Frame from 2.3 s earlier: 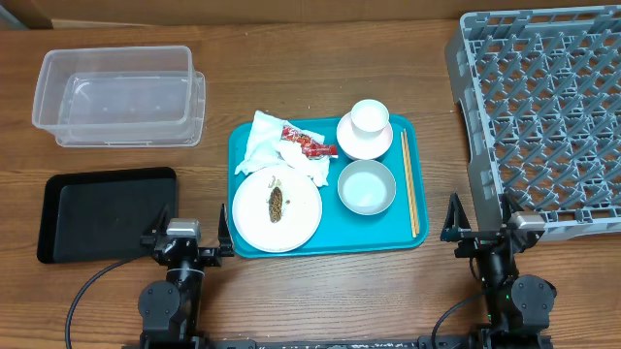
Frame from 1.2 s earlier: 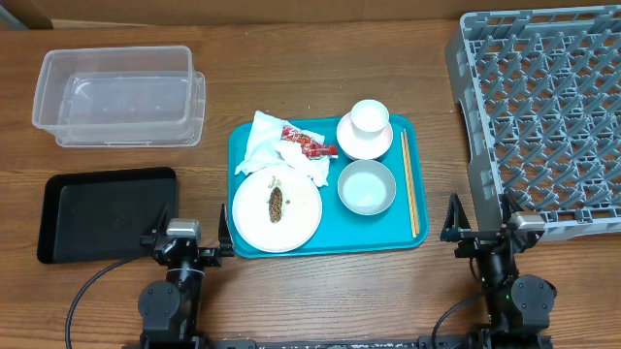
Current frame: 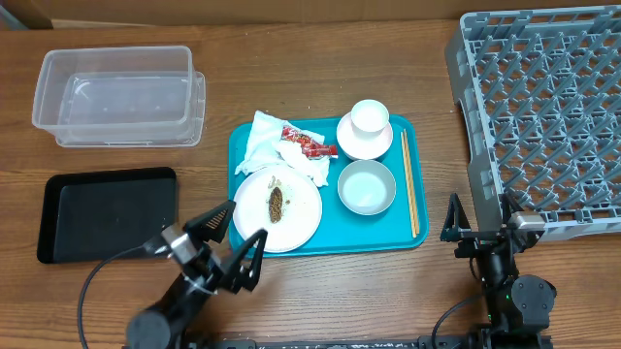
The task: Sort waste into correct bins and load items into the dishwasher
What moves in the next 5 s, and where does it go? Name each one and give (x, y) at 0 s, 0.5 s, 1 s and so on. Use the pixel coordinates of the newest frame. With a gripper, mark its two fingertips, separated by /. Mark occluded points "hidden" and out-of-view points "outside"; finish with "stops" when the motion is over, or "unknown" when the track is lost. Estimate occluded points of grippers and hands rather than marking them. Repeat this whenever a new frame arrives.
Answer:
white plate: (278, 208) (278, 208) (278, 208) (278, 208) (278, 208) (278, 208) (278, 208) (269, 215) (266, 215) (264, 211) (237, 200)
brown food piece: (276, 205) (276, 205) (276, 205) (276, 205) (276, 205) hidden hidden hidden hidden (236, 207) (204, 202)
white rice: (280, 211) (280, 211) (280, 211) (280, 211) (280, 211) (280, 211) (280, 211) (272, 218) (268, 218) (264, 214) (237, 203)
small crumpled white tissue: (304, 163) (304, 163) (304, 163) hidden hidden (304, 163) (304, 163) (297, 167) (294, 169) stops
red wrapper: (309, 143) (309, 143) (309, 143) (309, 143) (309, 143) (309, 143) (309, 143) (301, 147) (297, 149) stops
large white napkin: (276, 144) (276, 144) (276, 144) (276, 144) (276, 144) (276, 144) (276, 144) (269, 149) (266, 151) stops
white cup: (369, 118) (369, 118) (369, 118) (369, 118) (369, 118) (369, 118) (369, 118) (361, 120) (357, 121) stops
small pale pink bowl: (365, 137) (365, 137) (365, 137) (365, 137) (365, 137) (365, 137) (365, 137) (357, 137) (353, 139) stops
robot's left gripper: (234, 202)/(263, 228) (233, 204)/(268, 236) (232, 159)/(273, 166) (272, 178)/(324, 189) (292, 200)/(327, 206) (315, 217)/(334, 221) (308, 231)/(321, 233) (309, 229)/(311, 229) (305, 226)/(305, 226) (306, 214)/(306, 214) (282, 200)/(283, 201)

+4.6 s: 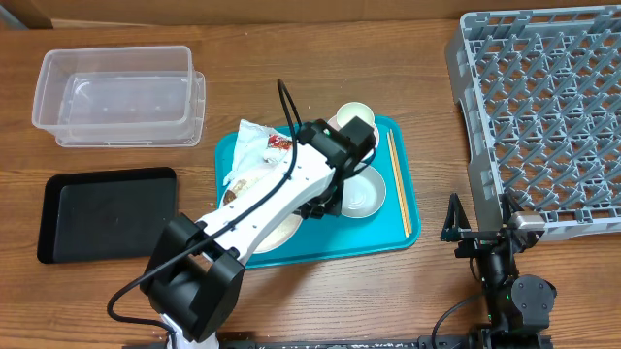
white plate: (263, 208) (231, 198) (178, 187) (137, 193) (133, 189) (123, 184) (108, 170) (114, 173) (120, 176) (200, 192) (278, 213)
brown food piece: (232, 206) (197, 201) hidden hidden (124, 214) (120, 234) (116, 239) stops
white rice: (263, 211) (231, 201) (179, 191) (138, 197) (130, 198) (124, 209) (118, 213) stops
robot's left gripper: (304, 210)/(304, 210) (274, 195)/(274, 195) (220, 173)/(221, 173) (176, 164)/(176, 164) (150, 152)/(150, 152) (117, 152)/(117, 152) (90, 148)/(90, 147) (83, 148)/(83, 148) (100, 153)/(100, 153) (225, 163)/(225, 163) (313, 207)/(313, 207)

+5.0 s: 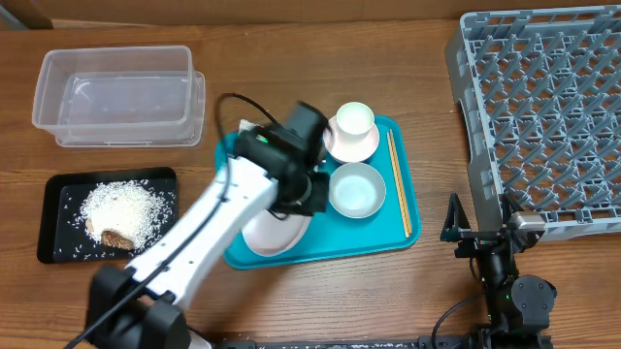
small crumpled white tissue: hidden hidden hidden (292, 170) (292, 170) (292, 170) (294, 167) hidden (155, 89) (139, 101) (124, 113)
robot's left gripper: (313, 207)/(313, 207) (304, 221)/(314, 221) (301, 178)/(331, 178) (270, 167)/(288, 156) (282, 167)/(295, 155) (285, 170)/(296, 160) (286, 167)/(286, 167) (261, 125)/(261, 124) (131, 78)/(136, 71) (135, 95)/(161, 60) (265, 112)/(300, 93)

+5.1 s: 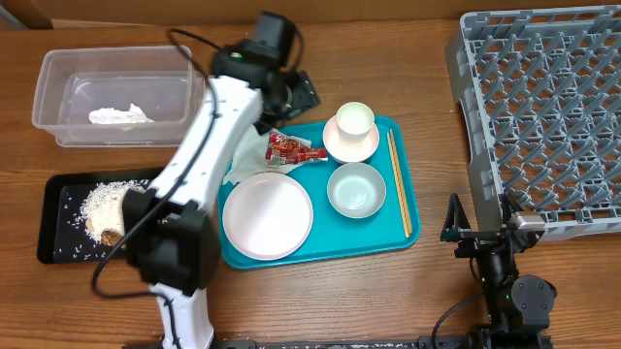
red wrapper: (295, 151) (296, 152) (281, 138) (244, 103) (180, 85) (131, 112) stops
large white napkin: (265, 152) (265, 152) (265, 152) (265, 152) (265, 152) (265, 152) (265, 152) (265, 152) (265, 152) (265, 153) (253, 140)
robot's left gripper: (277, 123)/(310, 103) (289, 159)/(313, 137) (298, 150)/(299, 150) (285, 110)/(286, 110) (153, 67)/(153, 67) (120, 86)/(148, 47) (219, 104)/(249, 78) (250, 138)/(285, 127) (248, 162)/(280, 152) (260, 163)/(274, 159) (264, 146)/(264, 146)

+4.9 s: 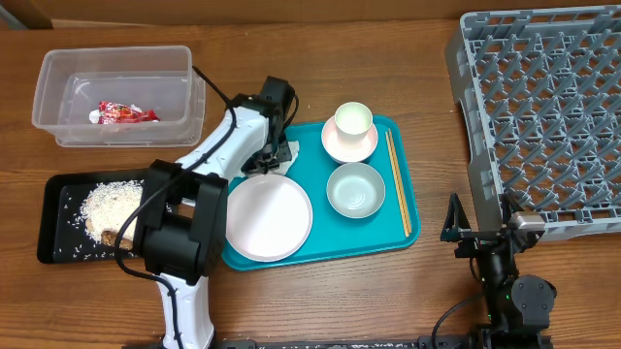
large white napkin: (264, 155) (212, 78) (178, 93) (158, 103) stops
robot's left gripper: (264, 164)/(264, 164) (208, 62)/(209, 62) (103, 67)/(111, 60) (117, 85)/(130, 73) (62, 110)/(102, 66) outside/(26, 93) stops
robot's right gripper: (453, 195)/(502, 194) (453, 195)/(502, 194) (453, 195)/(502, 194) (453, 195)/(502, 194) (453, 195)/(502, 194) (453, 195)/(502, 194) (426, 226)/(426, 209) (445, 220)/(451, 203) (405, 179)/(450, 182) (329, 198)/(379, 191) (300, 175)/(341, 173)

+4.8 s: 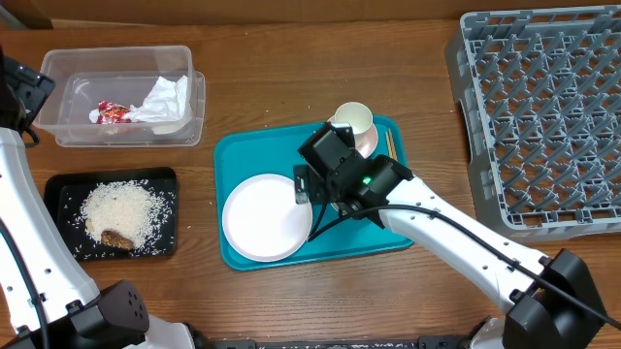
grey bowl: (355, 190) (355, 190) (355, 190) (363, 189) (371, 188) hidden hidden hidden hidden hidden hidden
robot's right gripper: (300, 180)/(347, 176) (310, 181)/(344, 186) (319, 181)/(346, 188) (329, 191)/(342, 194) (344, 184)/(344, 184) (481, 78)/(481, 78) outside outside outside outside outside

